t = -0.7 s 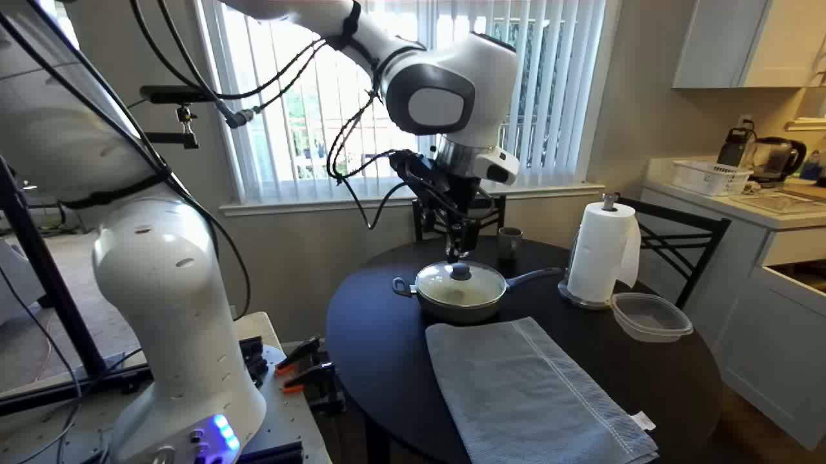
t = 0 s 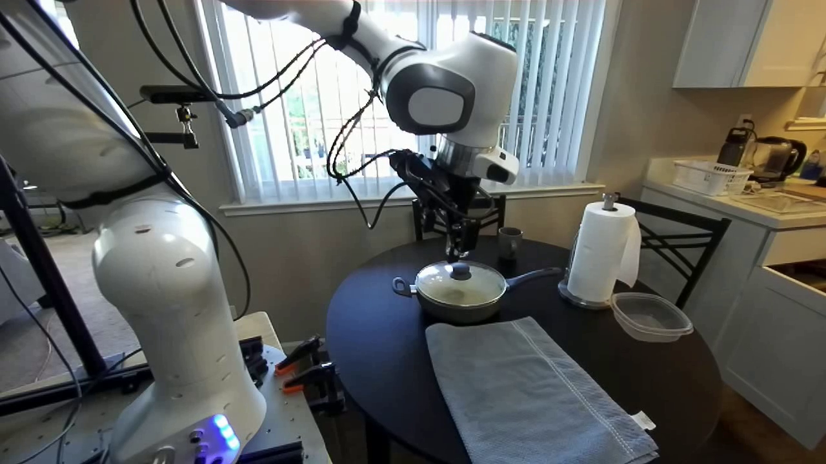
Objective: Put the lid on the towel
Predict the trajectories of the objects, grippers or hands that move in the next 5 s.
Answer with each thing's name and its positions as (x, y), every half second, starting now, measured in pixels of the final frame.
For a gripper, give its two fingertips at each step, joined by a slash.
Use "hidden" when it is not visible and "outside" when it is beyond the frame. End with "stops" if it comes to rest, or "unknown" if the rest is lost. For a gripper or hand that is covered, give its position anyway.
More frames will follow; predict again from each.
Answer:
gripper: (451, 261)/(428, 234) (451, 261)/(428, 234) (451, 261)/(428, 234) (448, 246)/(421, 230) (447, 251)/(421, 248) (449, 252)/(423, 249) (455, 253)/(429, 250) (458, 256)/(432, 249) (468, 265)/(442, 258) (475, 270)/(450, 263) (476, 271)/(452, 264)

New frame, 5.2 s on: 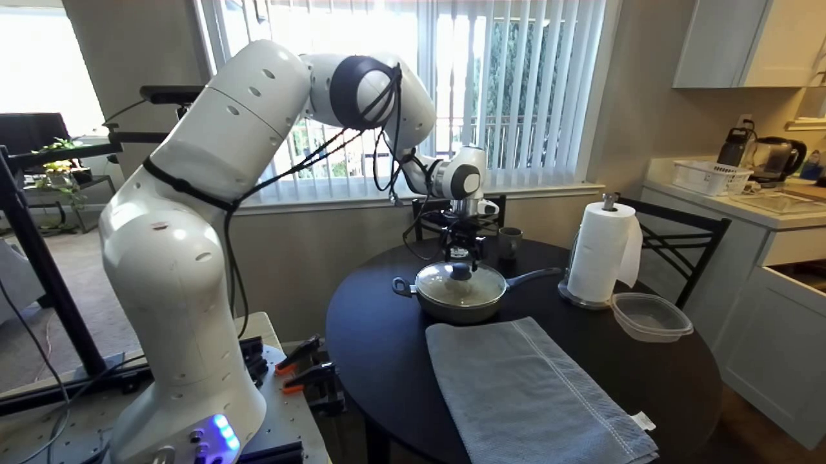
glass lid with dark knob: (461, 282) (461, 282) (461, 282) (461, 282) (454, 270) (450, 245) (479, 267) (497, 309) (510, 345) (511, 356) (508, 364)
gripper: (474, 271)/(449, 263) (472, 272)/(448, 262) (473, 276)/(453, 266) (466, 276)/(453, 269) (461, 265)/(447, 259) (454, 236)/(440, 230) (482, 255)/(468, 247) (503, 301)/(491, 288) (510, 337)/(501, 320) (514, 350)/(504, 332) (518, 343)/(501, 317)

